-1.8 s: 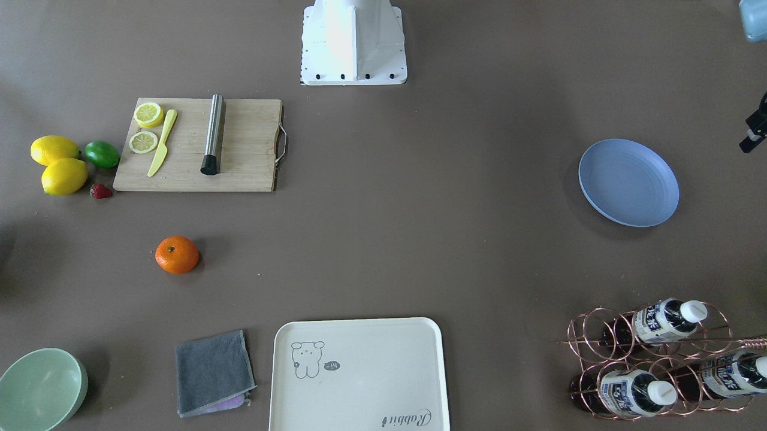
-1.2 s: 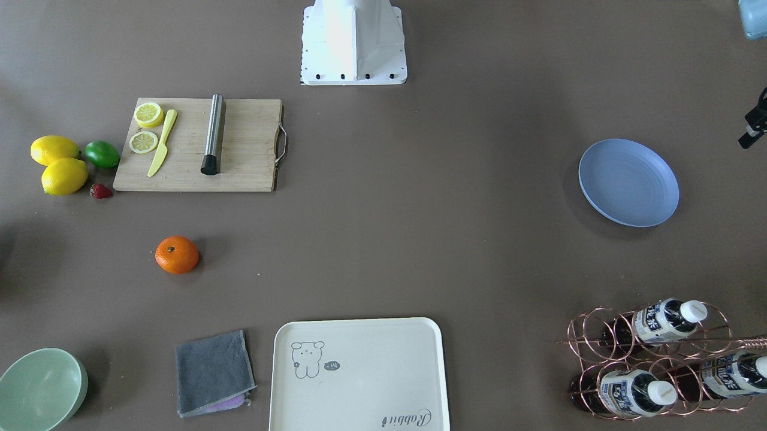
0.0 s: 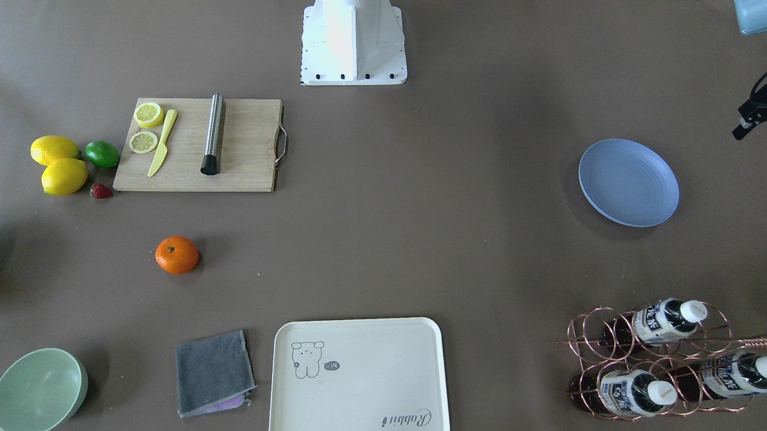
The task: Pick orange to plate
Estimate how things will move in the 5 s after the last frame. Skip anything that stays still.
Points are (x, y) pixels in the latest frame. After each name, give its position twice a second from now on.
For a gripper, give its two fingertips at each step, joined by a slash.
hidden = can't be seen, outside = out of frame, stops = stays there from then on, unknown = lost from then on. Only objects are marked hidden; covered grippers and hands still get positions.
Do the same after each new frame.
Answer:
blue plate: (628, 182) (628, 182) (628, 182) (628, 182) (628, 182) (628, 182) (628, 182) (627, 182) (617, 185) (607, 187) (535, 196)
robot's left gripper: outside/(738, 137) outside/(738, 137) outside/(738, 139) outside/(738, 139) outside/(741, 149) (759, 195)/(716, 188) (712, 214)/(673, 207) (696, 207)/(670, 201) (682, 199)/(672, 196) (666, 193)/(665, 193) (603, 196)/(601, 196)
robot's right gripper: outside outside outside outside outside outside outside outside outside outside (35, 232)/outside

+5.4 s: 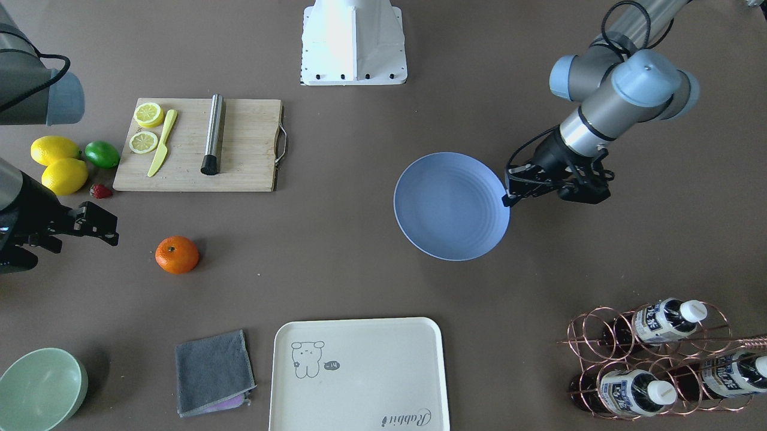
blue plate: (452, 206) (392, 199) (366, 196) (360, 195) (354, 194) stops
orange: (176, 254) (176, 254) (178, 254) (180, 253) (183, 253) (266, 203) (314, 186) (348, 183) stops
robot's left gripper: (509, 203)/(507, 203) (430, 195)/(429, 194) (410, 189)/(409, 189) (406, 187)/(405, 187) (409, 187)/(401, 186) (432, 190)/(396, 188) (454, 202)/(416, 199) (457, 201)/(420, 197) (458, 200)/(420, 197) (521, 202)/(482, 199) (660, 198)/(618, 188)
robot's right gripper: (115, 240)/(63, 248) (166, 244)/(116, 251) (185, 256)/(138, 263) (195, 253)/(150, 260) (200, 252)/(164, 257) (276, 203)/(240, 205) (353, 174)/(319, 175) (370, 184)/(339, 184) (373, 182)/(332, 182) (265, 196)/(219, 196) (50, 212)/outside

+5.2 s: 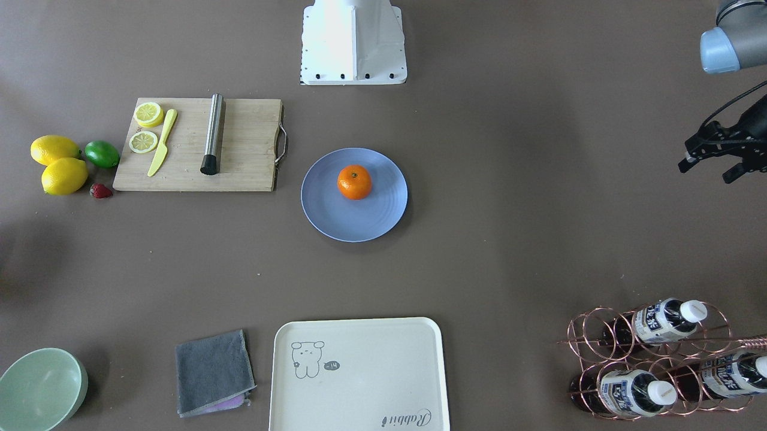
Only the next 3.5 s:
robot's left gripper: (724, 180)/(682, 170) outside/(746, 151) outside/(762, 143) outside outside outside outside outside

